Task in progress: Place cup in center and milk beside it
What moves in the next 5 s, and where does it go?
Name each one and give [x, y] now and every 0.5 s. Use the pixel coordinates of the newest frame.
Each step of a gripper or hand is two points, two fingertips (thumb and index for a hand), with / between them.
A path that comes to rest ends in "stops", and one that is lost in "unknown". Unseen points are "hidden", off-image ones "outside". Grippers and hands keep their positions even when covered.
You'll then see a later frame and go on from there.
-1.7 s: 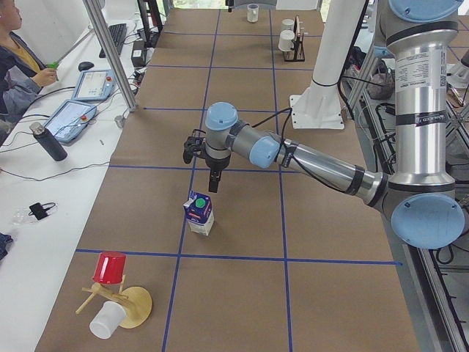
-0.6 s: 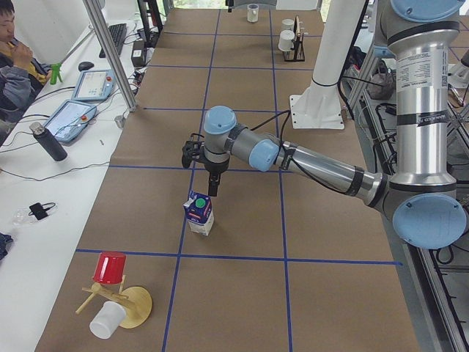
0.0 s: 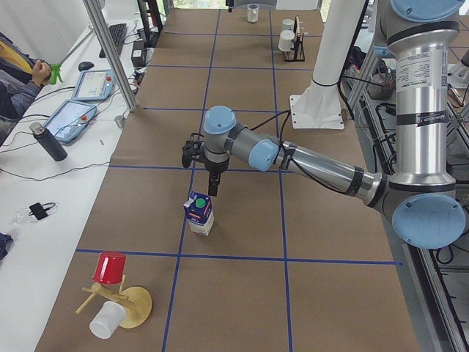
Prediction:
hand on the left: [40, 62]/[48, 65] [44, 65]/[51, 67] [49, 67]/[55, 70] [51, 68]/[56, 71] [50, 66]/[56, 69] stops
robot's right gripper: [229, 17]/[226, 11] [229, 17]/[227, 11] [229, 17]/[226, 11] [229, 17]/[226, 10] [234, 17]/[231, 11] [242, 9]/[239, 4] [251, 7]/[248, 2] [253, 11]/[249, 6] [252, 12]/[249, 7] [252, 13]/[249, 8] [252, 14]/[250, 11]

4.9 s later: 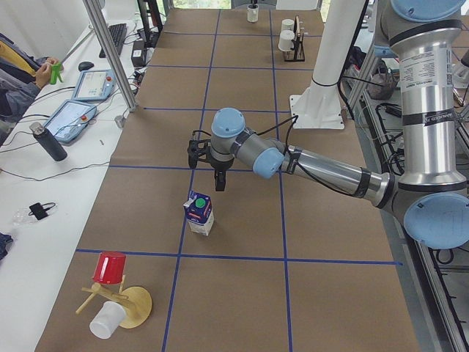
white mug: [253, 13] [243, 12] [233, 10] [223, 23] [213, 54] [208, 74] [204, 90] [203, 95] [202, 99] [201, 103] [201, 103]
robot's left gripper: [217, 188]/[217, 166] [218, 189]/[218, 167] [218, 189]/[218, 167] [219, 191]/[218, 169] [218, 193]/[218, 170] [218, 192]/[218, 170] [219, 191]/[218, 169] [219, 190]/[219, 168] [219, 189]/[219, 166] [218, 189]/[218, 167] [209, 197]/[211, 175]
robot's right gripper: [253, 14]/[250, 9] [248, 12]/[248, 11] [236, 4]/[236, 4] [219, 17]/[219, 17] [208, 51]/[208, 51] [202, 74]/[201, 74] [199, 84]/[199, 84] [199, 94]/[199, 94] [198, 97]/[197, 96] [195, 86]/[189, 80] [205, 37]/[203, 31]

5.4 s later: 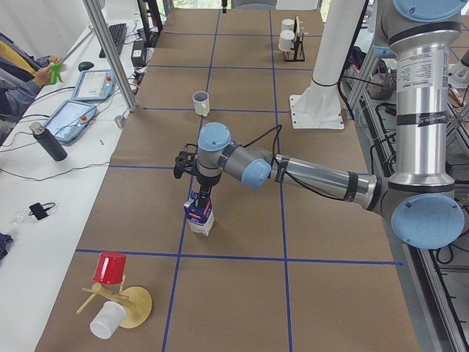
blue and white milk carton: [199, 213] [199, 213] [199, 213] [199, 213] [199, 213] [199, 213] [199, 213] [198, 210] [196, 205] [191, 158] [185, 111]
robot's left gripper: [202, 205]/[208, 184] [191, 210]/[201, 189] [185, 210]/[195, 191] [186, 213]/[196, 193] [187, 214]/[196, 194] [189, 213]/[197, 193] [192, 216]/[200, 196] [193, 218]/[200, 200] [189, 203]/[194, 191] [181, 148]/[184, 137] [182, 108]/[183, 100]

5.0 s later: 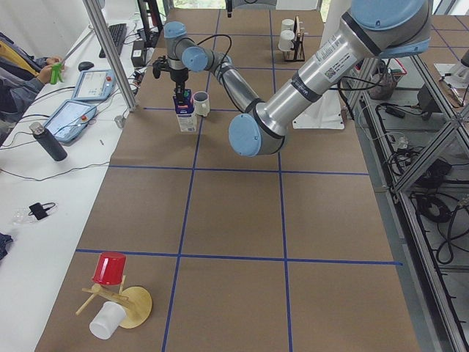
robot's left gripper: [182, 108]/[183, 100] [179, 99]/[179, 92] [181, 100]/[182, 91] [178, 96]/[179, 83] [193, 130]/[196, 114] [200, 171]/[206, 153] [202, 181]/[207, 161] [199, 183]/[205, 163] [199, 186]/[207, 167] stops

